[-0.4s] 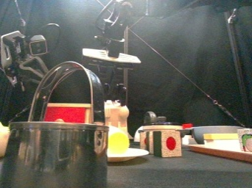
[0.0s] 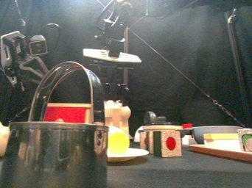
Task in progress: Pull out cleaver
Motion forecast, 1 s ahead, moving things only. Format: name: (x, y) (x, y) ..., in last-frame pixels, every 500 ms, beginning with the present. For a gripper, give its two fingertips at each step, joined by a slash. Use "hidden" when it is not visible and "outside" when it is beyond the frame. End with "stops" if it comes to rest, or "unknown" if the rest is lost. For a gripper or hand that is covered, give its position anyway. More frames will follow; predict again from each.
toy cleaver with black handle: (107, 108) (107, 98) (109, 75)
right gripper: (104, 93)/(111, 93) (104, 82)/(111, 83) (107, 58)/(113, 59)

